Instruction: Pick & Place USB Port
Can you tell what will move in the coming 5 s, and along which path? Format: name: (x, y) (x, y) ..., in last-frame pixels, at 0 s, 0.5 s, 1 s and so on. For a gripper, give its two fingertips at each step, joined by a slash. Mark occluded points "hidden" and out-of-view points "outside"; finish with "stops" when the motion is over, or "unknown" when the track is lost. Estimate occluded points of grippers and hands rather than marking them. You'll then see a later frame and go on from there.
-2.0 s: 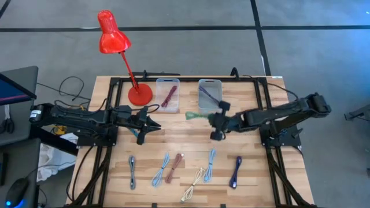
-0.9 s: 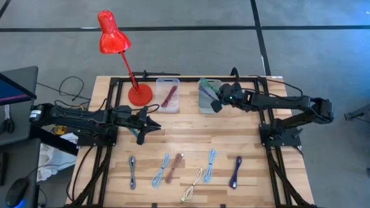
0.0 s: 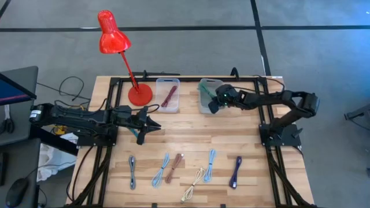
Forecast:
robot's right gripper: (211, 99)/(211, 99) (211, 99)/(211, 98) (209, 95)/(212, 92) (210, 104)/(212, 100) (215, 126)/(215, 121) (227, 140)/(227, 136) (242, 155)/(241, 148) (242, 159)/(241, 151) (239, 162)/(238, 156) (238, 159)/(238, 159) (237, 159)/(237, 159)

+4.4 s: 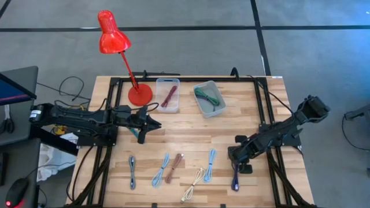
dark purple USB cable: (236, 175) (232, 175) (222, 164) (210, 137) (200, 119) (194, 114) (189, 112) (184, 110) (179, 110) (174, 110) (173, 110)
robot's left gripper: (162, 125)/(161, 127) (162, 125)/(161, 127) (162, 125)/(161, 127) (162, 125)/(161, 127) (162, 124)/(162, 126) (164, 116)/(165, 120) (169, 114)/(170, 123) (170, 113)/(171, 122) (170, 113)/(171, 122) (170, 114)/(171, 122) (171, 117)/(171, 118)
robot's right gripper: (239, 160)/(238, 158) (238, 159)/(238, 159) (232, 149)/(232, 149) (225, 125)/(225, 125) (216, 109)/(216, 109) (205, 105)/(205, 105) (202, 102)/(202, 102) (198, 100)/(198, 100) (190, 101)/(190, 101) (185, 100)/(185, 100) (185, 100)/(185, 100)

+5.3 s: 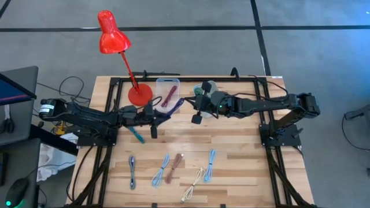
dark purple USB cable: (173, 110) (172, 104) (170, 98) (168, 91) (167, 92) (167, 93) (167, 96) stops
robot's left gripper: (171, 116)/(171, 117) (170, 111)/(170, 113) (169, 104)/(169, 105) (165, 97)/(165, 98) (165, 97)/(165, 98) (165, 97)/(165, 98) (163, 95)/(164, 96) (163, 94)/(165, 96) (169, 101)/(169, 104) (170, 111)/(169, 114) (170, 112)/(169, 115)
robot's right gripper: (185, 100)/(185, 100) (187, 99)/(187, 99) (199, 101)/(200, 98) (210, 118)/(210, 113) (217, 130)/(216, 125) (233, 126)/(233, 122) (242, 123)/(242, 119) (243, 122)/(243, 118) (243, 125)/(243, 121) (242, 127)/(242, 122) (231, 139)/(231, 135)

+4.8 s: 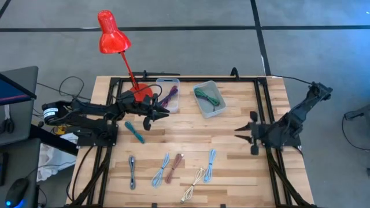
robot's right gripper: (235, 135)/(235, 131) (225, 148)/(224, 144) (217, 153)/(217, 149) (216, 155)/(215, 147) (215, 156)/(214, 148) (214, 157)/(214, 150) (213, 153)/(213, 151) (212, 155)/(212, 154) (210, 157)/(209, 152) (209, 158)/(209, 148) (209, 160)/(206, 150)

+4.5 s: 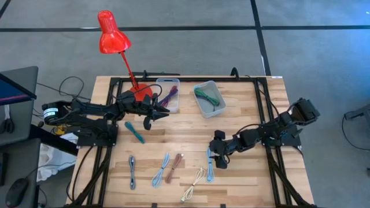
light blue USB cable: (210, 165) (209, 165) (209, 165) (209, 166) (207, 165) (204, 160) (202, 149) (204, 127) (205, 104) (207, 95) (207, 95)
robot's right gripper: (209, 158)/(209, 148) (209, 160)/(206, 150) (214, 160)/(208, 152) (216, 164)/(211, 157) (210, 160)/(210, 160) (209, 158)/(209, 158) (208, 147)/(208, 147) (210, 123)/(210, 123) (213, 103)/(213, 103) (212, 95)/(212, 95) (213, 97)/(213, 97)

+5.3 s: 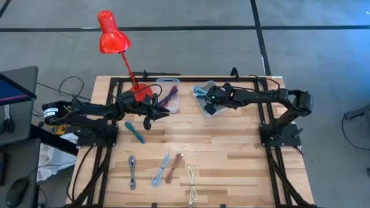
robot's right gripper: (213, 97)/(213, 97) (211, 96)/(211, 95) (207, 98)/(208, 96) (202, 121)/(202, 118) (198, 148)/(197, 145) (191, 162)/(190, 160) (193, 169)/(191, 166) stops

